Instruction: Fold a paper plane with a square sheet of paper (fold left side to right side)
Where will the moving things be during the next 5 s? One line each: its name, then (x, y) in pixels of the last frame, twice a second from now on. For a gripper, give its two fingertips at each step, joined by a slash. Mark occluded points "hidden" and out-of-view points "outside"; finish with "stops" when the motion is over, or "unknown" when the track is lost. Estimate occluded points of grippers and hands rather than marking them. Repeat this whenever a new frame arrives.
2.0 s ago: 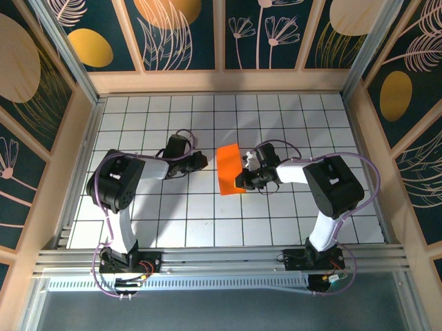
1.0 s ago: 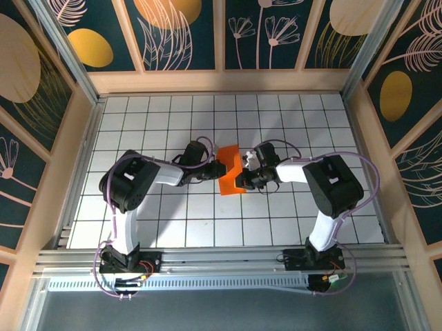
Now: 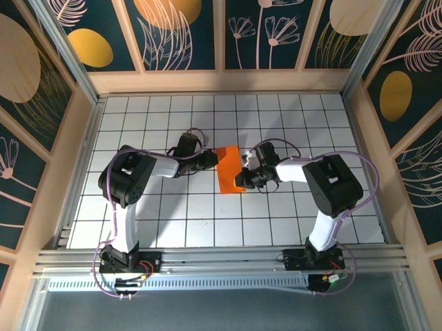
robot's left gripper: (218, 161)/(218, 161) (223, 159)/(223, 159) (223, 157)/(223, 157) (220, 151)/(220, 151) (217, 146)/(217, 146) (217, 158)/(217, 158) (222, 170)/(222, 170) stops
robot's right gripper: (236, 186)/(236, 186) (236, 186)/(236, 186) (236, 186)/(236, 186) (236, 184)/(236, 185) (236, 184)/(236, 184) (235, 184)/(235, 184) (235, 183)/(235, 183) (241, 176)/(248, 178) (242, 181)/(248, 184) (240, 183)/(245, 185) (239, 175)/(244, 177)

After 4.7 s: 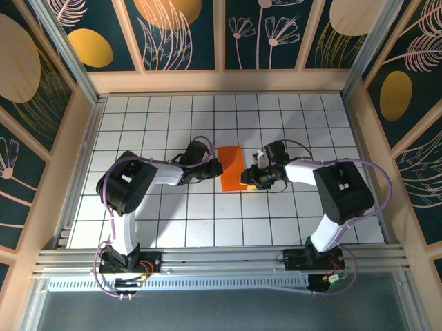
robot's left gripper: (222, 170)/(222, 170) (222, 170)/(222, 170) (221, 170)/(222, 170) (218, 162)/(225, 163) (222, 179)/(234, 184) (238, 182)/(252, 192) (235, 179)/(247, 188) (239, 182)/(239, 182) (237, 176)/(237, 176) stops
robot's right gripper: (240, 183)/(245, 185) (239, 171)/(243, 173) (242, 169)/(242, 169) (242, 167)/(242, 168) (241, 168)/(241, 168) (242, 168)/(242, 168) (242, 168)/(242, 168) (242, 167)/(243, 167) (257, 151)/(260, 152) (248, 180)/(248, 180) (244, 187)/(245, 187)

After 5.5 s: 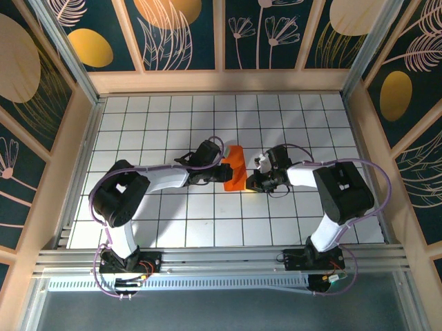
robot's right gripper: (245, 188)/(245, 188) (245, 188)/(245, 188) (245, 188)/(245, 188) (245, 188)/(245, 188) (245, 188)/(245, 188) (245, 188)/(245, 188) (245, 188)/(245, 188) (243, 182)/(243, 182) (233, 173)/(233, 173) stops

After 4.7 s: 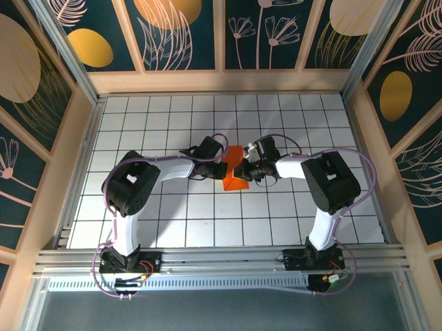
robot's left gripper: (223, 173)/(224, 173) (223, 173)/(224, 173) (223, 173)/(224, 173) (223, 173)/(224, 173) (223, 173)/(225, 173) (223, 166)/(225, 166) (231, 186)/(232, 186) stops

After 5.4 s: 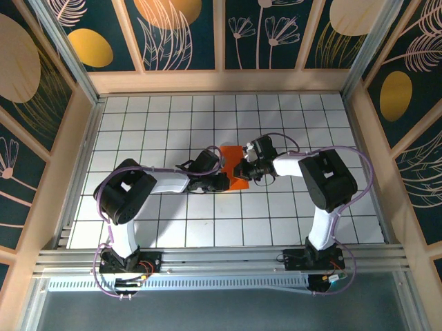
robot's left gripper: (227, 186)/(228, 186) (228, 186)/(228, 186) (228, 186)/(228, 186) (228, 186)/(228, 186) (228, 186)/(228, 186) (228, 186)/(228, 186) (228, 186)/(228, 186) (228, 186)/(228, 186) (230, 184)/(230, 184) (236, 178)/(236, 178) (235, 181)/(235, 181)
robot's right gripper: (233, 176)/(233, 176) (231, 172)/(231, 172) (231, 177)/(231, 177) (236, 173)/(236, 173) (243, 166)/(243, 166) (256, 159)/(256, 159) (252, 162)/(252, 162) (237, 170)/(237, 170) stops

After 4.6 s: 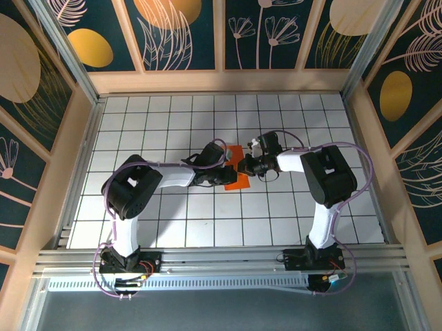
robot's left gripper: (236, 179)/(236, 179) (235, 182)/(235, 182) (232, 185)/(232, 185) (231, 188)/(231, 188) (231, 189)/(232, 189) (234, 182)/(234, 182) (234, 185)/(234, 185) (233, 187)/(233, 187) (228, 191)/(229, 191) (231, 181)/(231, 181) (228, 183)/(228, 183)

